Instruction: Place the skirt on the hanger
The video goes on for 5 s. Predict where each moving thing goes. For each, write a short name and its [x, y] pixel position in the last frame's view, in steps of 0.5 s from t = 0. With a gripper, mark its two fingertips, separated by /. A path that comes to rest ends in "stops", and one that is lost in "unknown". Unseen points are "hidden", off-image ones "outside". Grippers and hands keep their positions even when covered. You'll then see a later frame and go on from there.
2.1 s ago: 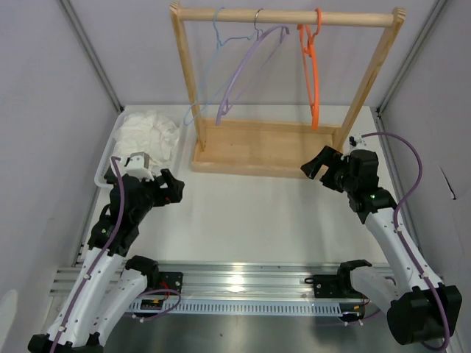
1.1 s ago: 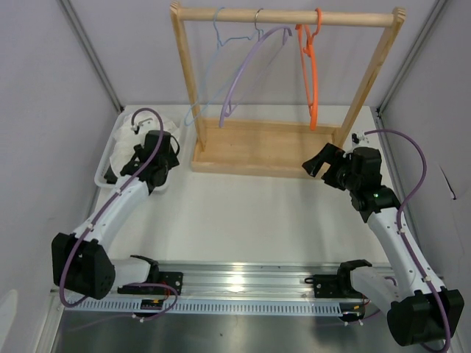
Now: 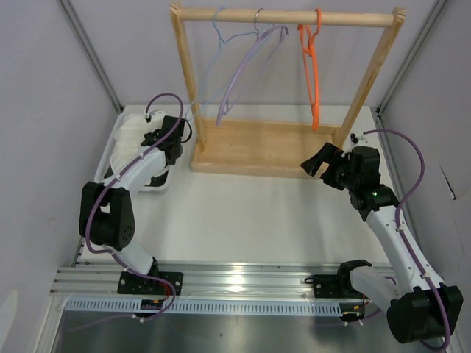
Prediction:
white ruffled skirt: [143, 143] [142, 144] [141, 143] [157, 151] [169, 159] [181, 170] [184, 172] [184, 172] [184, 173] [196, 178] [238, 190]
robot's left gripper: [156, 156]/[167, 152] [156, 157]/[160, 156] [154, 149]/[154, 149] [145, 130]/[145, 130] [157, 128]/[157, 128] [180, 141]/[180, 141] [188, 143]/[188, 143] [189, 143]/[189, 143] [190, 144]/[190, 144] [190, 146]/[190, 146] [203, 153]/[203, 153]
robot's right gripper: [303, 164]/[322, 173] [302, 165]/[321, 174] [302, 165]/[321, 174] [300, 164]/[319, 173] [289, 162]/[307, 168] [251, 185]/[264, 186] [217, 205]/[226, 206] [201, 197]/[209, 198] [198, 200]/[206, 202] [221, 190]/[221, 190] [272, 159]/[272, 159]

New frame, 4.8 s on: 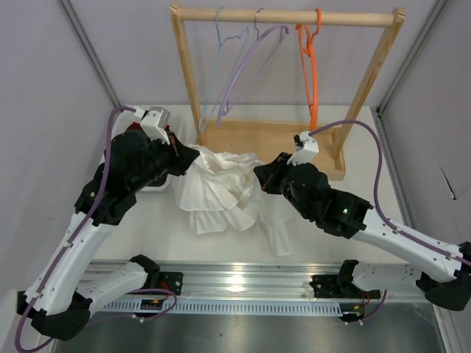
white ruffled skirt: [231, 193] [250, 183] [254, 200] stops
robot's left gripper: [198, 152]/[198, 152] [210, 164]/[210, 164] [222, 197]/[222, 197] [227, 206]/[228, 206] [226, 196]/[234, 198] [240, 191]/[249, 196] [276, 116]/[299, 127] [299, 83]/[330, 86] [300, 86]/[328, 90] [297, 82]/[312, 83] [300, 80]/[302, 80]
robot's right gripper: [256, 168]/[256, 168] [294, 154]/[294, 154] [295, 204]/[295, 204] [293, 212]/[293, 212] [292, 211]/[292, 211] [290, 209]/[293, 210] [289, 210]/[295, 211] stops

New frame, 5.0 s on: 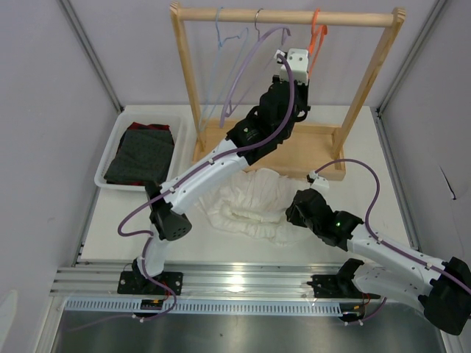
orange plastic hanger: [306, 68] [305, 64] [303, 65] [297, 79] [269, 123] [245, 168] [235, 195] [233, 209] [238, 210] [245, 205] [257, 204]
robot's left gripper: [300, 80]/[303, 81] [302, 73]/[304, 73] [299, 76]/[301, 77] [291, 87]/[293, 88] [256, 134]/[258, 136] [221, 178]/[223, 179] [213, 205]/[214, 207] [210, 214]/[211, 216] [218, 215]/[219, 217] [227, 209]/[228, 210] [243, 207]/[244, 208]
robot's right gripper: [287, 211]/[291, 212] [287, 212]/[292, 213] [287, 212]/[291, 212] [287, 211]/[291, 212] [289, 212]/[291, 212] [289, 210]/[291, 210] [291, 206]/[291, 206] [292, 206]/[292, 206] [290, 206]/[290, 206] [290, 201]/[290, 201] [290, 201]/[290, 201]

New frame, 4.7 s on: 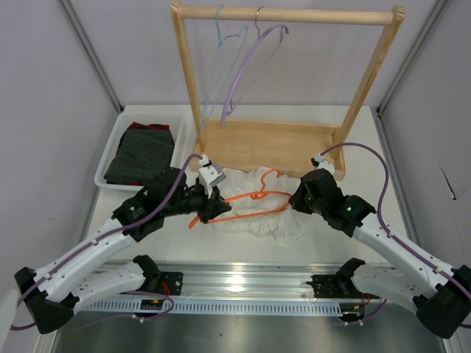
white ruffled skirt: [260, 204] [264, 207] [268, 209] [269, 210] [269, 210] [270, 210] [270, 210] [273, 211] [276, 211] [279, 211] [281, 212]
orange plastic hanger: [248, 202] [262, 205] [274, 207] [276, 207] [277, 208] [277, 208] [277, 209] [280, 211] [284, 211] stops
robot's left gripper: [230, 205]/[231, 207] [248, 208]/[249, 210] [256, 209]/[257, 210] [256, 210]/[257, 210] [257, 211]/[258, 212] [253, 203]/[258, 207] [234, 191]/[245, 198] [229, 206]/[235, 209] [238, 223]/[243, 226] [240, 223]/[247, 226] [242, 222]/[250, 225]
robot's right gripper: [290, 200]/[290, 200] [290, 202]/[290, 202] [284, 205]/[289, 206] [279, 196]/[289, 197] [278, 191]/[288, 192] [285, 190]/[286, 190] [285, 191]/[286, 191] [289, 192]/[289, 192] [291, 193]/[291, 193] stops

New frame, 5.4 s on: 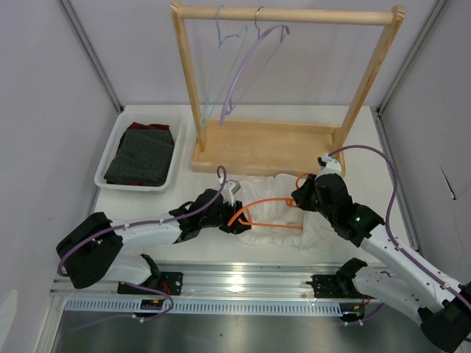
white ruffled skirt: [281, 212] [281, 212] [281, 213] [280, 210] [279, 208] [276, 207] [270, 211] [263, 217] [256, 218] [250, 221] [249, 221]
orange plastic hanger: [286, 210] [287, 209] [287, 208] [291, 204] [290, 202] [289, 201] [279, 202] [269, 203] [261, 200] [257, 199] [263, 196]
robot's left gripper: [243, 224]/[251, 226] [251, 223]/[256, 225] [250, 222]/[250, 222] [238, 211]/[238, 211] [231, 205]/[231, 205] [222, 205]/[222, 205] [226, 190]/[226, 190] [243, 186]/[243, 186] [252, 189]/[252, 189] [241, 180]/[251, 186] [235, 174]/[246, 188]
robot's right gripper: [294, 193]/[295, 193] [294, 193]/[294, 193] [295, 192]/[296, 192] [301, 189]/[302, 189] [301, 187]/[302, 187] [300, 186]/[300, 186] [292, 187]/[293, 187] [281, 185]/[282, 185] [270, 179]/[271, 179] [264, 177]/[264, 177] [270, 174]/[270, 173]

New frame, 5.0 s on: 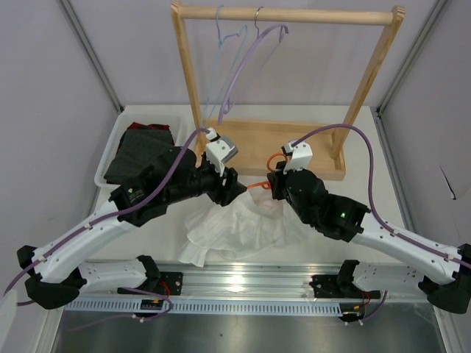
white ruffled skirt: [249, 221] [249, 224] [250, 226] [252, 225] [248, 223] [244, 218] [241, 219] [241, 214] [244, 204] [251, 187] [274, 149]
orange plastic hanger: [263, 196] [266, 197] [268, 196] [269, 196] [262, 195] [258, 191] [258, 191] [257, 187] [259, 175] [265, 151] [280, 107]
robot's left gripper: [235, 175]/[246, 188] [241, 186]/[251, 201] [252, 193]/[254, 197] [254, 194]/[256, 197] [246, 191]/[248, 194] [240, 189]/[242, 192] [240, 188]/[242, 191] [240, 186]/[242, 189] [241, 169]/[243, 172] [251, 146]/[254, 148] [271, 107]/[274, 108]
robot's right gripper: [270, 173]/[270, 173] [271, 175]/[271, 175] [273, 174]/[274, 174] [274, 176]/[275, 176] [268, 170]/[287, 167] [285, 167]/[300, 166] [280, 172]/[285, 172] [297, 166]/[297, 166] [299, 161]/[314, 163] [324, 130]/[350, 139] [339, 120]/[366, 131]

